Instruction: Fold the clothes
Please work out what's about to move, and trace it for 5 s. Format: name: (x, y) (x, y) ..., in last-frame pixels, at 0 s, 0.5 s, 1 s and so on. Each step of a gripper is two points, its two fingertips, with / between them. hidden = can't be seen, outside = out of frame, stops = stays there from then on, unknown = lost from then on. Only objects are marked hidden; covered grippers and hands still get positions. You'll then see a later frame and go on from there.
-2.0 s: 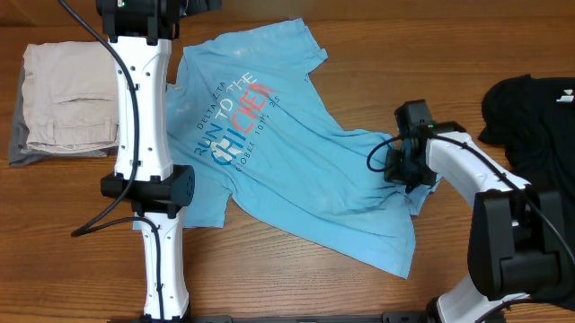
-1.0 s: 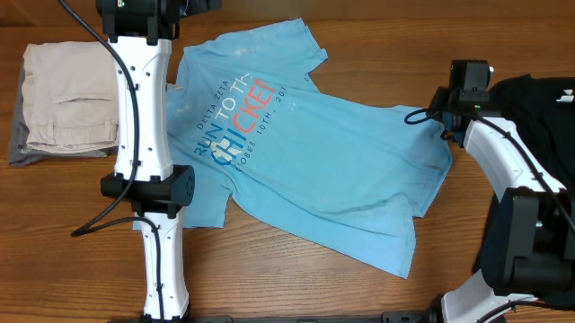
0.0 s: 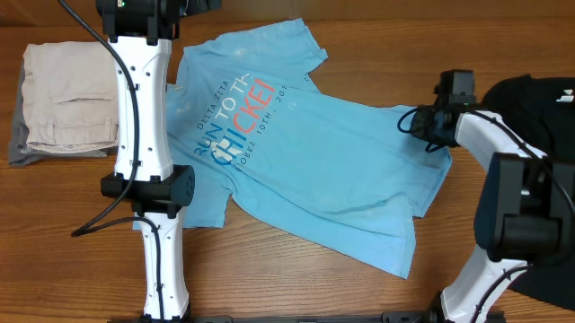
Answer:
light blue printed T-shirt: (288, 148) (290, 148) (292, 148) (293, 148) (294, 148) (294, 148) (294, 148) (294, 148) (302, 145) (312, 143) (314, 143)
robot's right gripper: (419, 129)/(425, 131) (433, 133)/(439, 134) (446, 127)/(459, 129) (478, 133)/(492, 137) (461, 113)/(480, 121) (426, 140)/(448, 155) (432, 131)/(440, 136) (433, 131)/(433, 131) (441, 106)/(441, 106) (447, 81)/(448, 82) (460, 58)/(471, 63)

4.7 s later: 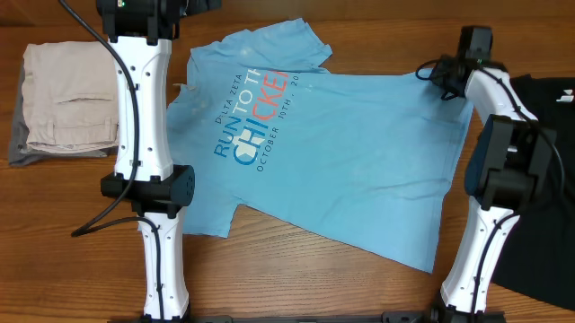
robot's left gripper: (159, 2)/outside (159, 2)/outside (159, 2)/outside (159, 2)/outside (159, 2)/outside (159, 2)/outside (159, 2)/outside (159, 2)/outside (159, 2)/outside (159, 2)/outside (154, 47)/(203, 38)
robot's right gripper: (443, 77)/(450, 80) (469, 55)/(484, 64) (459, 45)/(482, 61) (443, 130)/(464, 140) (436, 189)/(455, 203) (416, 228)/(433, 250) (412, 245)/(426, 269) (410, 249)/(422, 271) (414, 257)/(414, 257) stops

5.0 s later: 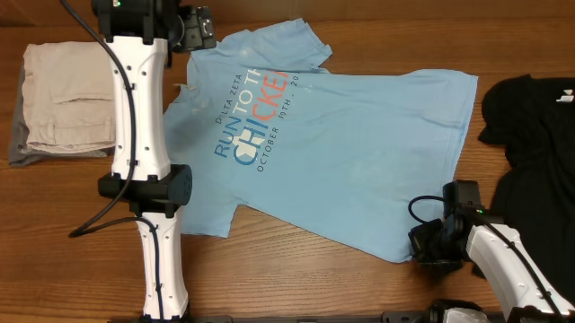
light blue printed T-shirt: (314, 143) (314, 143) (314, 143) (314, 143) (314, 143) (314, 143) (314, 145) (314, 146) (313, 147) (308, 154) (307, 153)
robot's left gripper: (154, 47)/(203, 38) (136, 88)/(187, 76) (128, 192)/(171, 174) (140, 221)/(180, 200) (130, 235)/(167, 207) (131, 233)/(158, 210) (144, 215)/(148, 212) (164, 226)/(164, 225) (155, 223)/(155, 223) (151, 235)/(151, 235) (145, 225)/(145, 225)
robot's right gripper: (414, 257)/(414, 257) (414, 257)/(414, 257) (414, 257)/(414, 257) (414, 257)/(414, 257) (414, 257)/(414, 257) (414, 256)/(414, 257) (414, 256)/(414, 257) (414, 268)/(414, 268) (429, 254)/(429, 254) (436, 255)/(436, 255) (441, 237)/(441, 237)

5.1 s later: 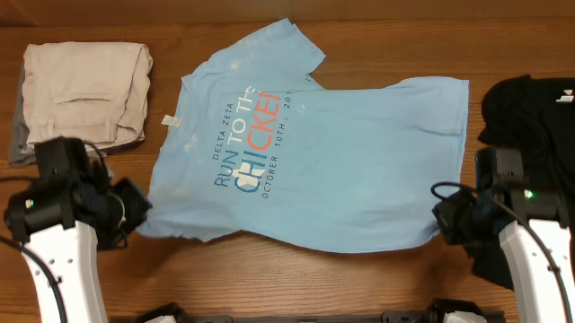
light blue printed T-shirt: (307, 152) (310, 140) (311, 125) stops
robot's left gripper: (144, 213)/(144, 213) (172, 151)/(172, 151) (172, 122)/(172, 122) (189, 102)/(189, 102) (196, 103)/(196, 103) (196, 95)/(196, 95) (195, 97)/(195, 97) (191, 93)/(202, 89) (185, 86)/(195, 83) (192, 124)/(192, 124) (151, 127)/(161, 121)
robot's right gripper: (442, 229)/(442, 229) (443, 197)/(443, 197) (456, 172)/(456, 172) (451, 170)/(451, 170) (454, 155)/(454, 155) (446, 157)/(448, 159) (445, 159)/(448, 164) (434, 133)/(451, 155) (440, 126)/(461, 149) (388, 139)/(401, 143) (291, 132)/(309, 125)

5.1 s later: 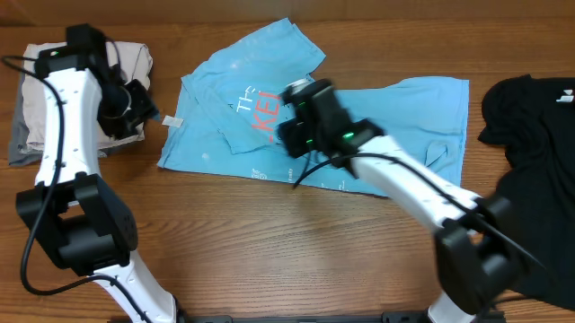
robot's right gripper: (272, 136)/(290, 126) (237, 158)/(249, 142) (231, 163)/(242, 145) (229, 161)/(239, 143) (234, 153)/(242, 142) (236, 150)/(244, 141) (233, 155)/(242, 143) (234, 152)/(240, 145) (231, 149)/(238, 141) (231, 153)/(240, 142) (238, 145)/(247, 136)

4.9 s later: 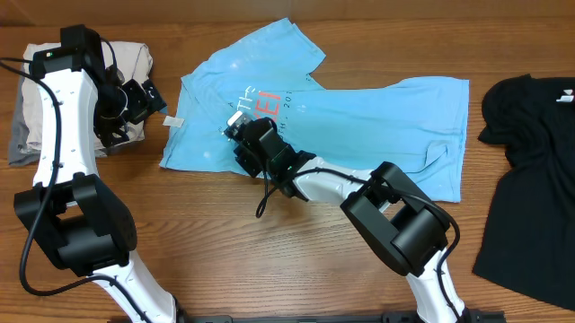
robot's right gripper: (238, 146)/(247, 136) (235, 148)/(246, 137) (235, 150)/(245, 139) (235, 150)/(245, 139) (234, 150)/(245, 139) (233, 148)/(244, 136) (224, 131)/(237, 119) (228, 148)/(240, 136) (230, 151)/(242, 139) (232, 151)/(242, 142) (235, 145)/(239, 142)

